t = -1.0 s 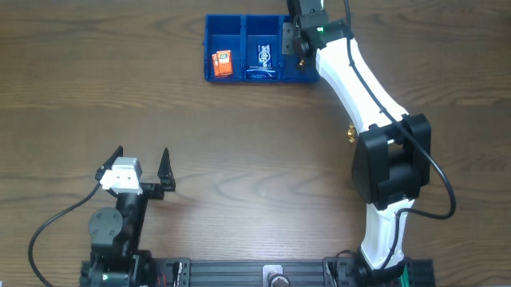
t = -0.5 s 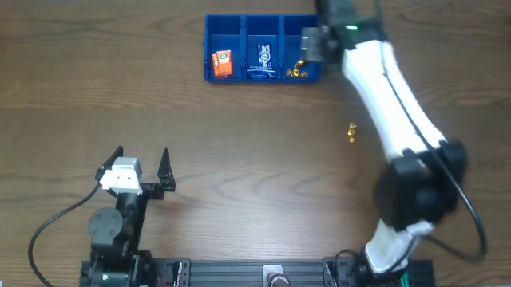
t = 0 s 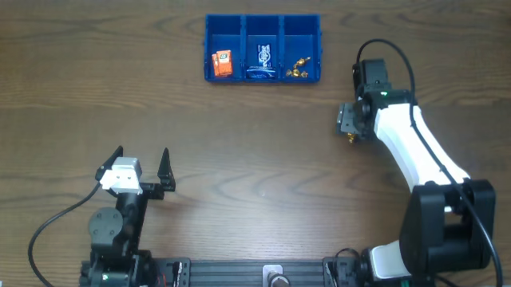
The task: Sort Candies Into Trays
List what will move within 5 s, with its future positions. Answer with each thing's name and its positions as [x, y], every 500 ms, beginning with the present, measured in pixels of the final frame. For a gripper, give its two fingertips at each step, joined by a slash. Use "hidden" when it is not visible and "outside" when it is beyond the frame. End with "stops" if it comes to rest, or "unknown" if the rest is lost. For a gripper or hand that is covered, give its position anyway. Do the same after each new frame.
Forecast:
gold-wrapped candy: [351, 132] hidden hidden hidden hidden hidden hidden hidden [295, 42] stops
robot's right gripper: [347, 122]/[376, 127] [341, 130]/[366, 133] [340, 132]/[363, 134] [345, 133]/[354, 134] [347, 134]/[352, 134] [323, 27]/[330, 27] [298, 37]/[303, 38] [285, 32]/[316, 35] [307, 19]/[354, 21] [371, 124]/[417, 131] [352, 145]/[392, 147]

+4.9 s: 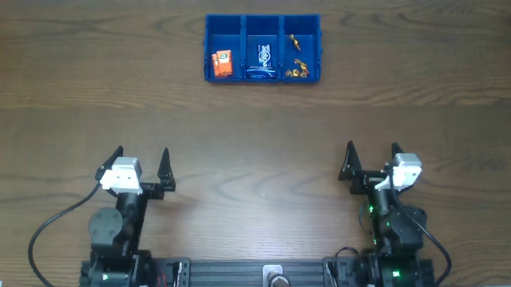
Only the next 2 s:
robot's right gripper: [352, 143]/[392, 144] [360, 143]/[403, 145] [354, 146]/[398, 144] stops

